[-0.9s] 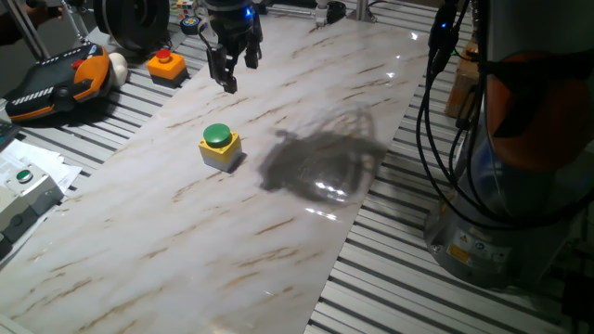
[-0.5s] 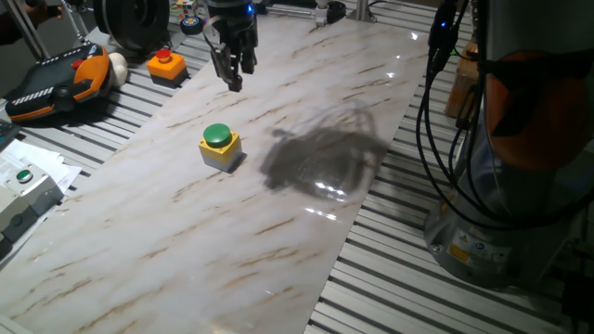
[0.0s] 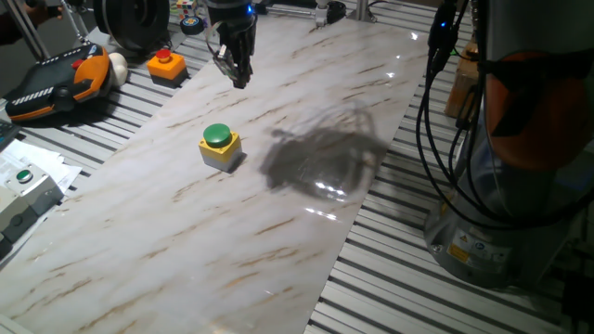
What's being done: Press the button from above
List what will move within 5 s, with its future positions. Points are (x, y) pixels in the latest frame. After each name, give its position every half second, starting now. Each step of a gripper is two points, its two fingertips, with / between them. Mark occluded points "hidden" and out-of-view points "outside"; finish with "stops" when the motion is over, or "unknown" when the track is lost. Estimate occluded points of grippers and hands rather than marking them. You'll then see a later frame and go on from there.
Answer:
black two-finger gripper: (239, 87)/(244, 82) (239, 89)/(244, 84) (239, 92)/(243, 87) (234, 98)/(239, 94) (225, 109)/(230, 104) (219, 115)/(224, 111) (215, 118)/(220, 113) (213, 119)/(218, 114) (213, 119)/(217, 114) (210, 119)/(215, 115) (207, 120)/(211, 116)

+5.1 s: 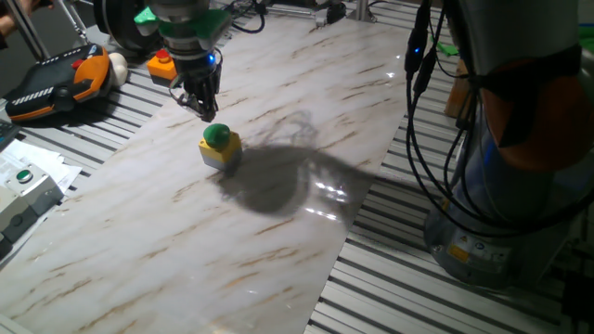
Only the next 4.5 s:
black two-finger gripper: (206, 121)/(211, 116) (212, 127)/(216, 122) (213, 131)/(218, 127) (214, 136)/(219, 131) (214, 137)/(219, 132) (214, 137)/(219, 133) (214, 131)/(219, 126) (214, 119)/(218, 115) (216, 108)/(220, 103) (221, 98)/(226, 94)

